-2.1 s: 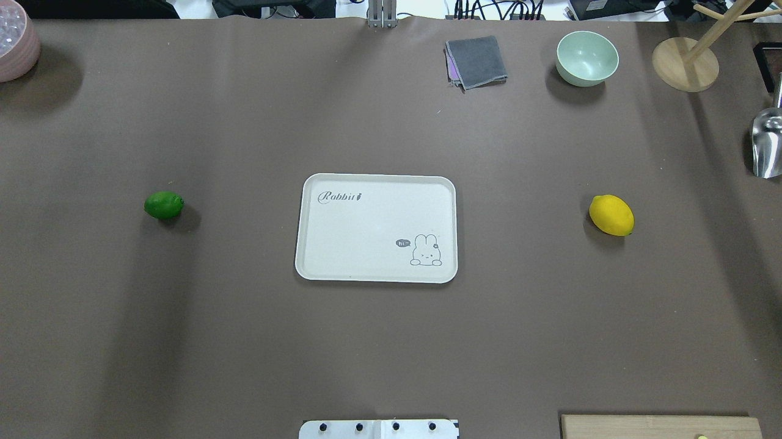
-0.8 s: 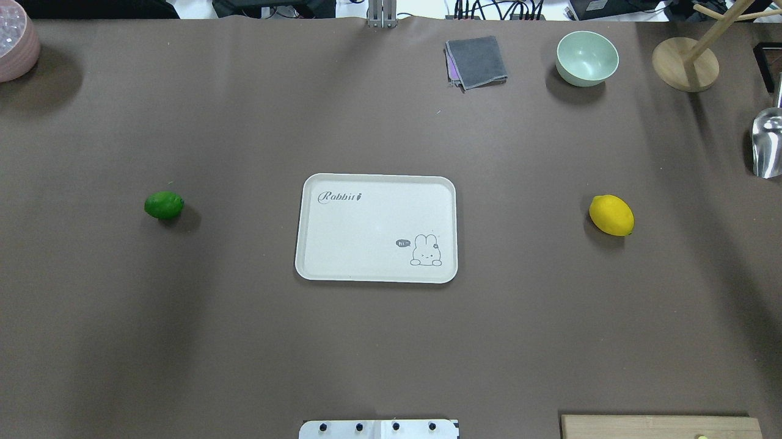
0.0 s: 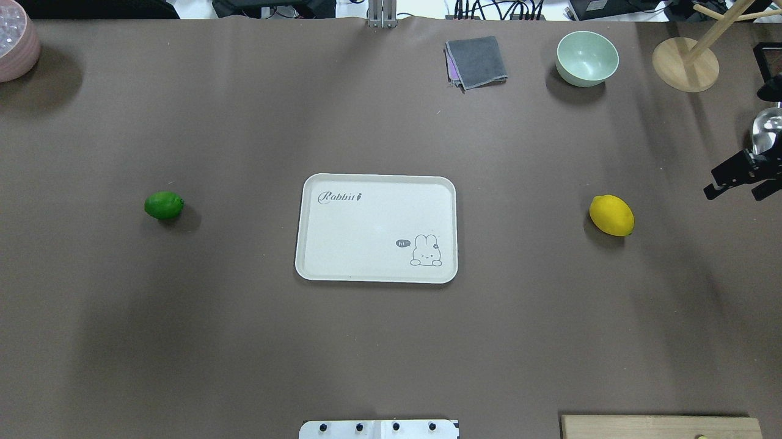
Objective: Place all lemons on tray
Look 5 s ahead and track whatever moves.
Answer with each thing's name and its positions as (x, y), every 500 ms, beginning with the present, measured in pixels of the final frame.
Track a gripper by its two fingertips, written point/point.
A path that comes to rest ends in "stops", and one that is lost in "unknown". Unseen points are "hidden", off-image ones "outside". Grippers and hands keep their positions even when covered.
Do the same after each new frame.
green lemon: (164, 205) (164, 205) (164, 205) (164, 205) (164, 205) (164, 205) (165, 205) (168, 205) (166, 202) (163, 197) (157, 179)
yellow lemon: (611, 215) (611, 215) (611, 215) (611, 215) (611, 215) (611, 215) (613, 215) (613, 217) (598, 212) (569, 203) (532, 200)
robot's left gripper: outside outside/(47, 185) (58, 187)/(110, 183) (102, 188)/(151, 184) (125, 194)/(170, 190) (136, 196)/(179, 192) (142, 200)/(184, 196) (153, 204)/(185, 201) (155, 203)/(186, 200) (143, 192)/(176, 189) (118, 173)/(154, 169)
robot's right gripper: (709, 195)/(754, 195) (657, 199)/(700, 193) (623, 199)/(663, 189) (604, 202)/(641, 192) (596, 205)/(632, 195) (589, 214)/(625, 202) (592, 217)/(628, 204) (594, 215)/(619, 206) (575, 207)/(599, 196) (531, 203)/(553, 188) (480, 195)/(502, 175)

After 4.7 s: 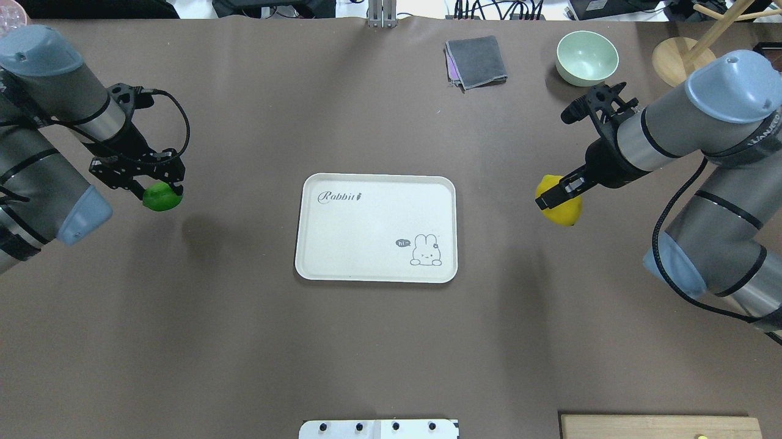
green lemon: (161, 195) (154, 170) (148, 144) (168, 137) (214, 147) (260, 158) (288, 177) (316, 196) (336, 212) (338, 219) (339, 225)
yellow lemon: (558, 200) (515, 200) (472, 200) (447, 204) (438, 211) (430, 218) stops
robot's left gripper: (134, 185)/(169, 181) (108, 164)/(146, 160) (117, 138)/(157, 134) (145, 131)/(186, 124) (198, 150)/(239, 142) (246, 161)/(284, 153) (288, 178)/(322, 169) (307, 199)/(339, 190) (322, 217)/(354, 207) (325, 227)/(358, 217) (314, 219)/(358, 206)
robot's right gripper: (511, 200)/(532, 182) (465, 194)/(488, 173) (439, 202)/(461, 181) (428, 214)/(448, 194) (419, 223)/(440, 201) (418, 216)/(447, 186) (450, 186)/(481, 160) (508, 175)/(542, 156) (573, 180)/(609, 167) (638, 189)/(680, 183) (695, 209)/(744, 206)

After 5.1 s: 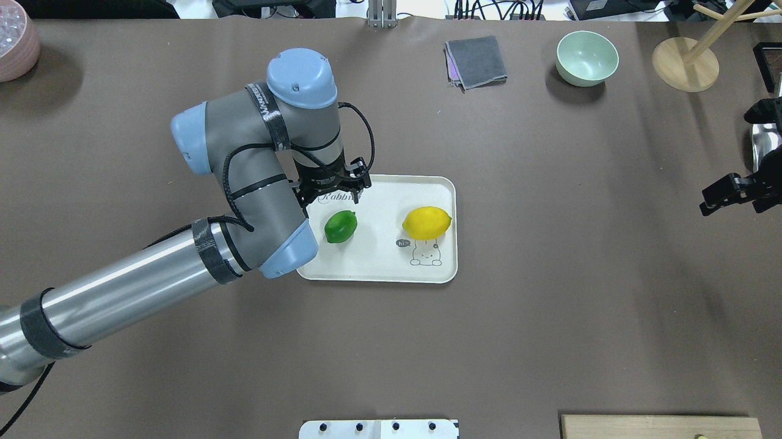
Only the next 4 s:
robot's left gripper: (304, 212)/(349, 199) (197, 182)/(249, 173) (86, 176)/(140, 172) outside/(50, 182) outside outside outside outside outside
robot's right gripper: (706, 211)/(755, 208) (766, 209)/outside outside outside outside outside outside outside outside

